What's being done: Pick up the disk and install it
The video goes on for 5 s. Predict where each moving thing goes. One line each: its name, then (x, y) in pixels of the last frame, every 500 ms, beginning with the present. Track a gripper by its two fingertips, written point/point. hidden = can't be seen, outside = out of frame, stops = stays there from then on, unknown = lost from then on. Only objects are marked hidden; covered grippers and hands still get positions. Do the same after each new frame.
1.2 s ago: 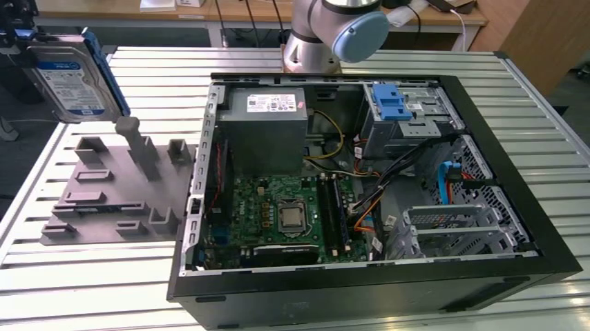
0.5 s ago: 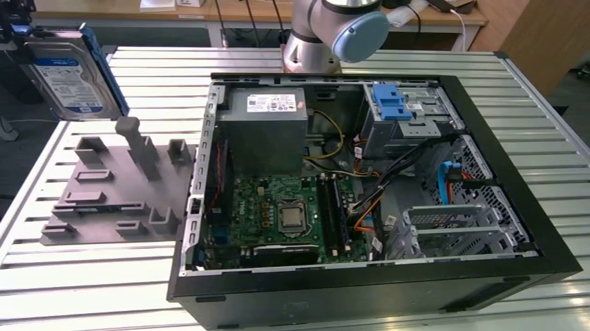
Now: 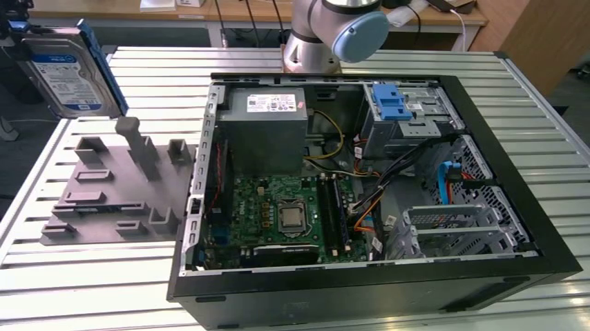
hard disk in blue caddy: (70, 72) (68, 68) (66, 65) (65, 62) (63, 58) (61, 55) (60, 52) (58, 49) (56, 45) (54, 42) (52, 38)
gripper: (36, 50)/(27, 60) (34, 46)/(25, 57) (32, 43)/(22, 54) (30, 39)/(20, 50) (27, 36)/(17, 46) (25, 32)/(14, 43) (22, 28)/(12, 39) (20, 24)/(9, 35) (17, 20)/(6, 31) (14, 16)/(3, 26) (11, 12)/outside

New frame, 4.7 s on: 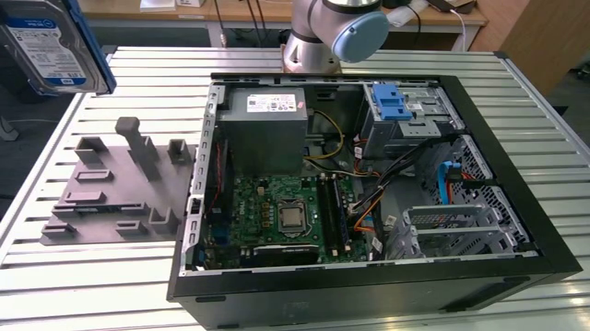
hard disk in blue caddy: (53, 40) (52, 37) (50, 33) (48, 29) (46, 26) (45, 23) (45, 22) stops
gripper: (13, 14)/(2, 25) (10, 10)/outside (7, 6)/outside (4, 1)/outside outside outside outside outside outside outside outside

